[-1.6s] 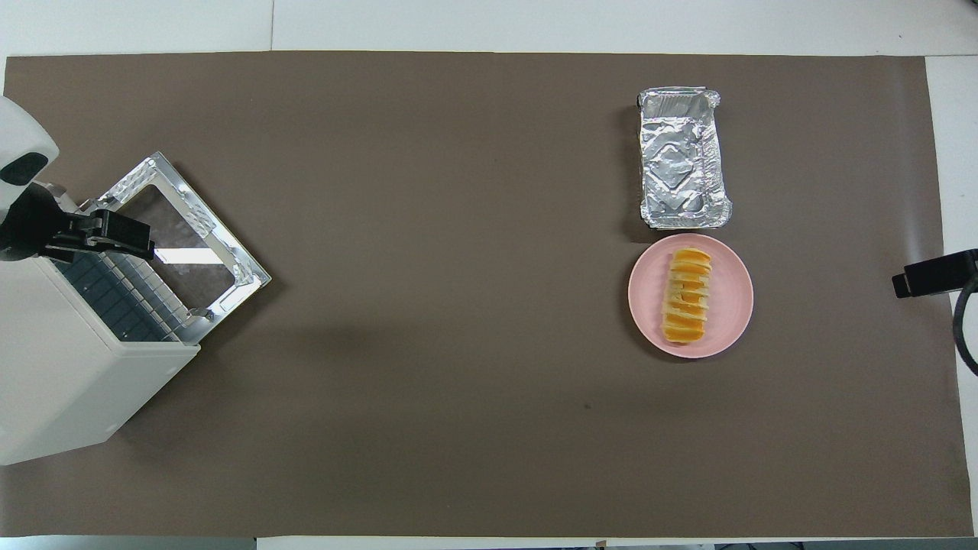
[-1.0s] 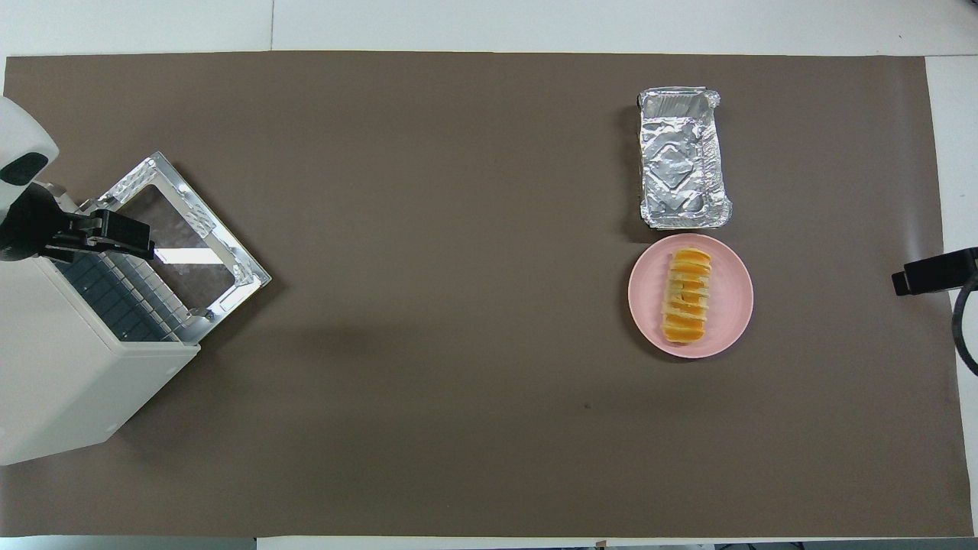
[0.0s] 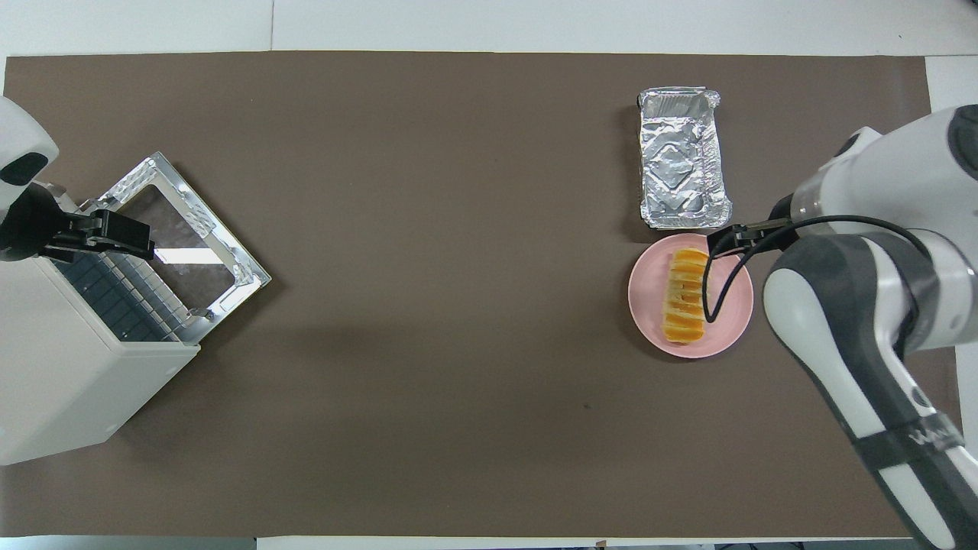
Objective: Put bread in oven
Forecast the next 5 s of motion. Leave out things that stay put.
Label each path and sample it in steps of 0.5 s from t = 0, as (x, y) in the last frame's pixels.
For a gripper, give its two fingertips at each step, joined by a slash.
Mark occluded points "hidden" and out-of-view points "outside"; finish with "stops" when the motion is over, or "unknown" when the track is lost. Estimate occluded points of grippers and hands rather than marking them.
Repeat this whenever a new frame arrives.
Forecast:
yellow bread loaf: (688, 296) (688, 296) (687, 297) (684, 298) (685, 295) (699, 270) (710, 215) (702, 169) (684, 156) (673, 160) (682, 159)
robot's right gripper: (741, 242)/(681, 246) (722, 264)/(666, 268) (712, 282)/(658, 286) (699, 288)/(667, 291) (688, 288)/(678, 289) (709, 262)/(701, 263) (724, 198)/(716, 199) (699, 150)/(692, 151) (685, 150)/(678, 151) (692, 146)/(663, 154) (734, 133)/(682, 147)

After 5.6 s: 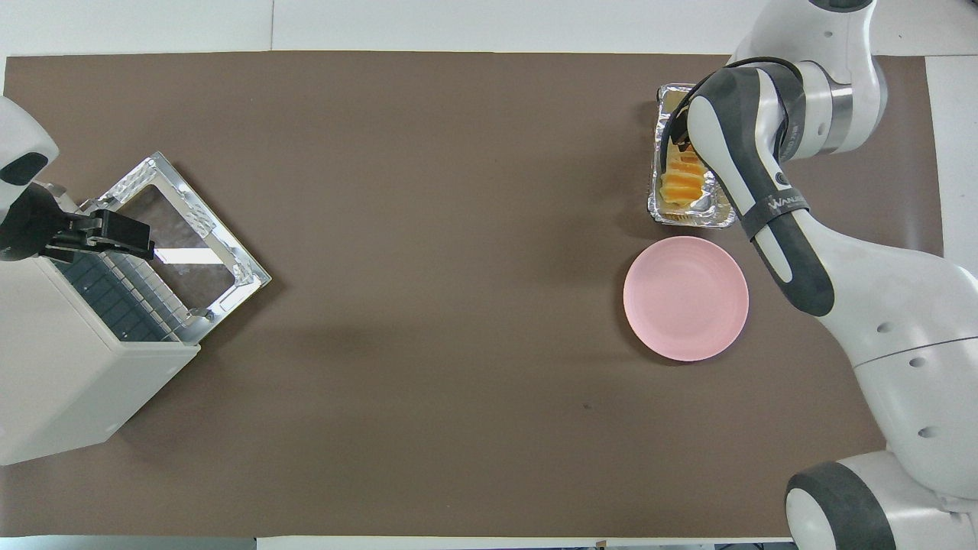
yellow bread loaf: (685, 159) (685, 159) (685, 159) (685, 159) (683, 162) (621, 175) (509, 218) (443, 256) stops
aluminium foil tray: (695, 156) (695, 156) (695, 156) (695, 156) (691, 158) (625, 170) (510, 214) (441, 251) stops
robot's left gripper: (144, 249)/(67, 252) (144, 249)/(67, 252) (144, 249)/(67, 252) (144, 249)/(67, 252) (144, 249)/(67, 252) (144, 249)/(67, 252) (144, 249)/(67, 252) (144, 249)/(67, 252) (144, 249)/(67, 252) (173, 251)/(97, 250) (326, 261)/(249, 257)
robot's right gripper: (748, 128)/(693, 141) (778, 118)/(721, 128) (764, 134)/(725, 136) (745, 142)/(715, 142) (728, 142)/(727, 142) (691, 149)/(690, 149) (538, 197)/(537, 197) (484, 234)/(483, 234) (504, 241)/(475, 244) (637, 189)/(576, 185) (831, 165)/(765, 166)

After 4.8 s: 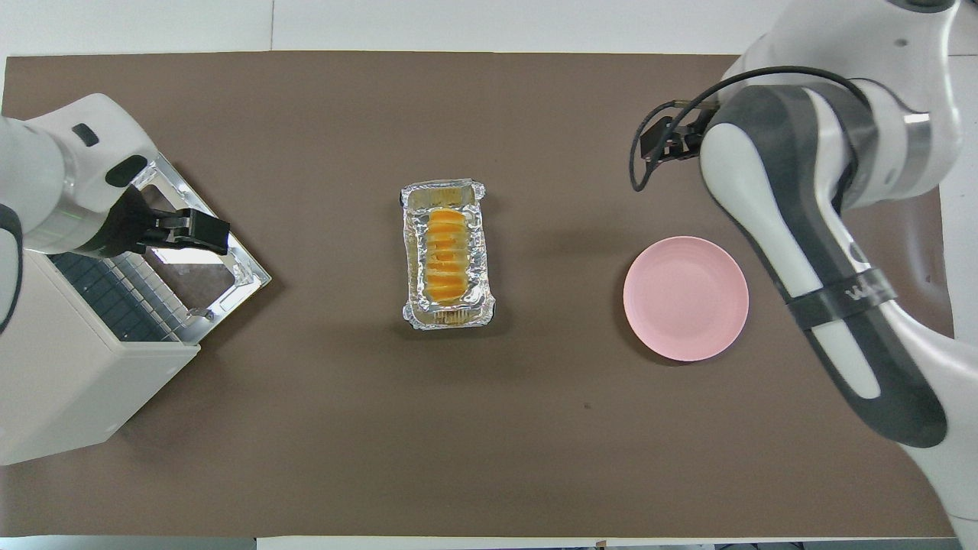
yellow bread loaf: (446, 257) (446, 257) (446, 257) (446, 257) (446, 257) (446, 257) (446, 257) (446, 257) (443, 255) (411, 241) (293, 208)
aluminium foil tray: (446, 254) (446, 254) (446, 254) (446, 254) (446, 254) (446, 254) (446, 254) (447, 254) (445, 252) (413, 240) (293, 210)
robot's left gripper: (262, 246)/(185, 245) (425, 263)/(353, 261) (451, 254)/(382, 253) (469, 252)/(401, 252) (503, 260)/(442, 255) (509, 251)/(462, 246) (505, 243)/(462, 238) (501, 249)/(460, 246) (487, 250)/(476, 250) (454, 245)/(453, 245) (334, 183)/(333, 183)
robot's right gripper: (773, 164)/(708, 161) (917, 175)/(847, 179) outside/(899, 231) outside/(915, 277) outside/(915, 284) stops

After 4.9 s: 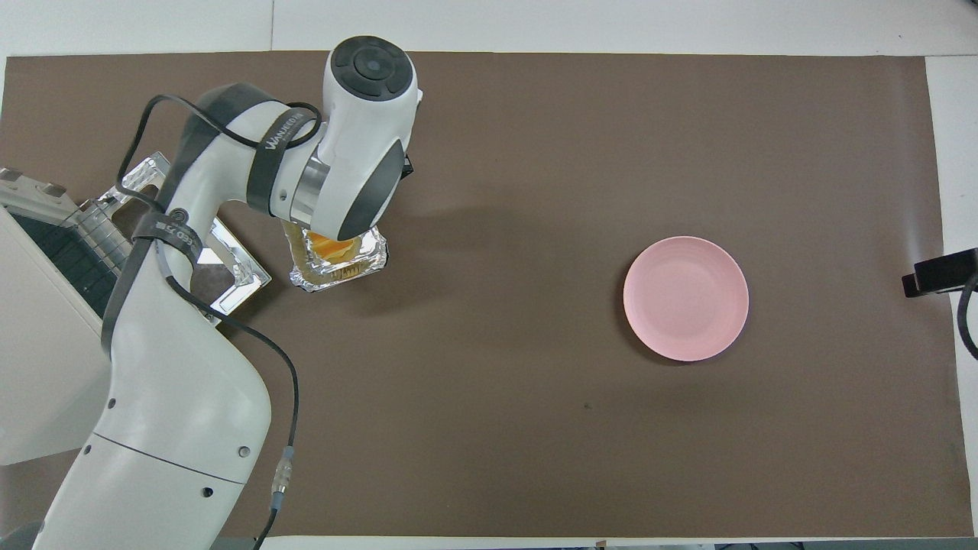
yellow bread loaf: (319, 211) (213, 202) (181, 223) (147, 244) (121, 258) (101, 268) (90, 275) (101, 276) stops
aluminium foil tray: (321, 214) (210, 199) (177, 221) (142, 243) (117, 256) (99, 264) (87, 271) (99, 270) stops
robot's left gripper: (363, 193)/(362, 194) (243, 168)/(242, 169) (198, 194)/(197, 195) (173, 211)/(172, 212) (154, 220)/(153, 221) (126, 229)/(125, 230) (113, 241)/(112, 242) (128, 229)/(95, 250) (154, 195)/(94, 230) (154, 170)/(84, 193) (67, 181)/outside

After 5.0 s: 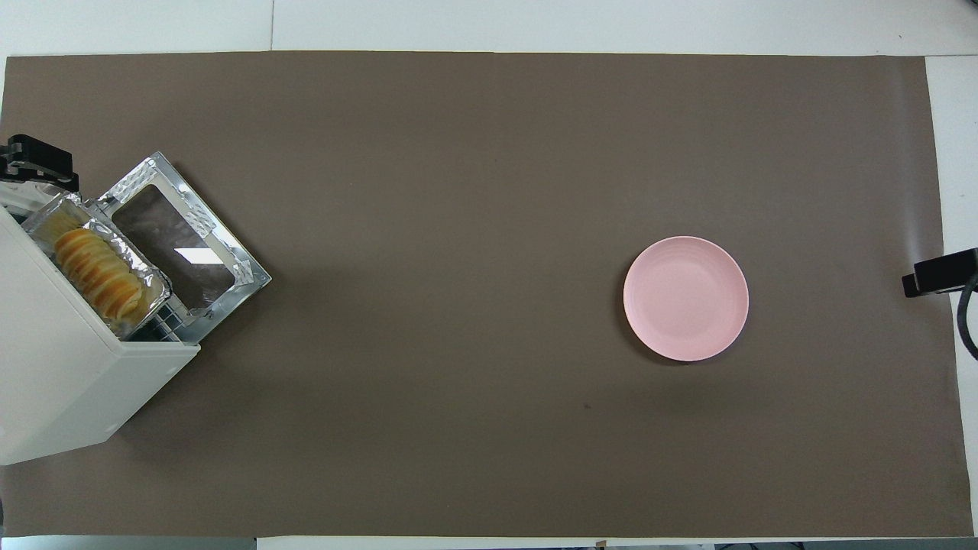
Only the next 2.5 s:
robot's left gripper: (66, 181)/outside (80, 181)/outside (146, 189)/(64, 187) (165, 226)/(86, 222) (172, 230)/(92, 225) (180, 235)/(99, 241)

